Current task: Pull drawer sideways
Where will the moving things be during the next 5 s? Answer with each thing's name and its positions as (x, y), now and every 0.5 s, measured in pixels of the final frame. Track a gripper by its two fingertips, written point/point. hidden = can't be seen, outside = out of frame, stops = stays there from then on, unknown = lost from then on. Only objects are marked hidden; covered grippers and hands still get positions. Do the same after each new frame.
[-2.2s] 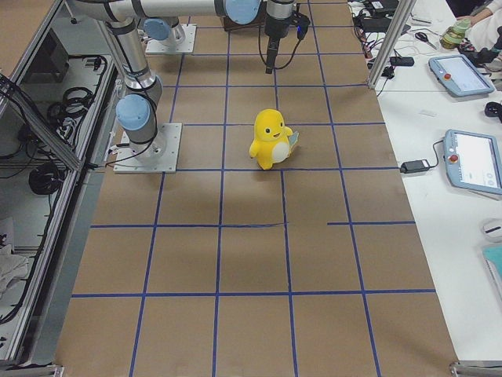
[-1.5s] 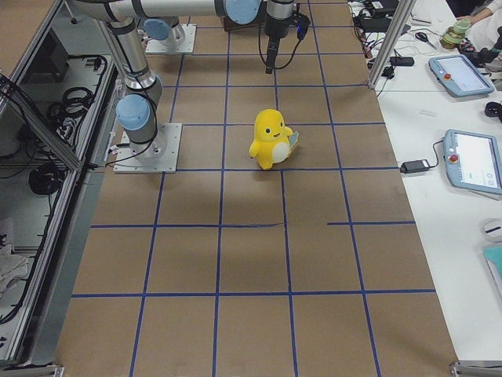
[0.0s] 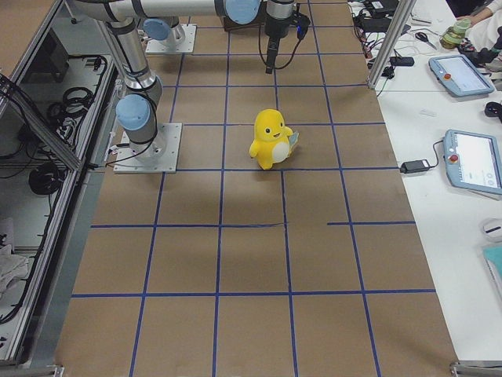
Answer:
robot's left gripper: outside outside outside outside/(257, 4) (252, 1)/(253, 18) (253, 2)/(252, 20) outside/(253, 15) outside/(253, 10) outside/(254, 6) outside/(255, 1) outside/(255, 1)

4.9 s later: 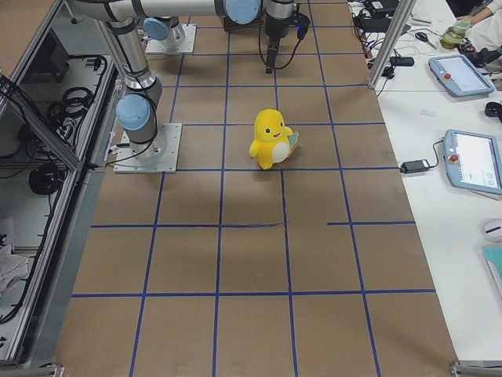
robot's left gripper: outside/(255, 1) outside/(256, 1) outside/(257, 3) (259, 0)/(257, 5) (259, 2)/(257, 7) (260, 4)/(258, 9) (260, 6)/(258, 10) (262, 6)/(260, 11) (262, 8)/(260, 12) stops

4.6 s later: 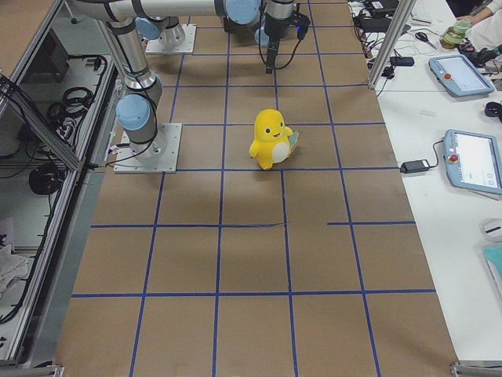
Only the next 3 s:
robot's left gripper: (262, 10)/(260, 14) (262, 12)/(260, 16) (263, 12)/(261, 16) (265, 11)/(262, 17) (264, 6)/(258, 24) outside/(251, 19) outside/(247, 7)

